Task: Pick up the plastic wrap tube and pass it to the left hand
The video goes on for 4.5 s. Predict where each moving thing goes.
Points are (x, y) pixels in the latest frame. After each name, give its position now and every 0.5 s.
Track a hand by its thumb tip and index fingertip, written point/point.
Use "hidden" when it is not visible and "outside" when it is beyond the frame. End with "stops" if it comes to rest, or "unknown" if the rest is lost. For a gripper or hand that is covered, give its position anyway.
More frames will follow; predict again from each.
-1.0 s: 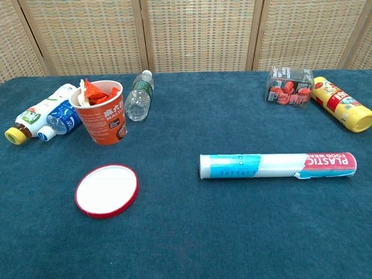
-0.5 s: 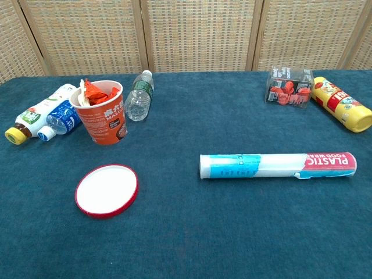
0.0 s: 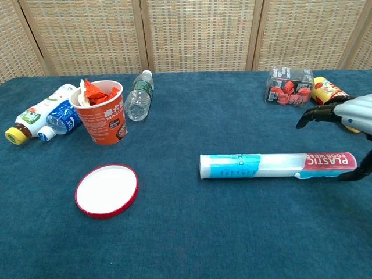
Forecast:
plastic wrap tube: (278, 166) (278, 166) (278, 163) (257, 140) (238, 117) (222, 102) (211, 99) (205, 102) (203, 105) (202, 97)
left robot hand: outside outside outside outside (67, 83)/(77, 8) (105, 100)/(126, 36) (148, 116)/(174, 64) (169, 122)/(179, 82) (174, 120)/(176, 88) (173, 113)/(173, 83)
right robot hand: (339, 178)/(297, 127) (312, 178)/(287, 145) (317, 173)/(301, 151) (302, 156)/(286, 129) (286, 137)/(270, 106) (268, 125)/(255, 93) (256, 125)/(245, 93) (250, 129)/(240, 96) (251, 129)/(240, 96) (270, 137)/(239, 78)

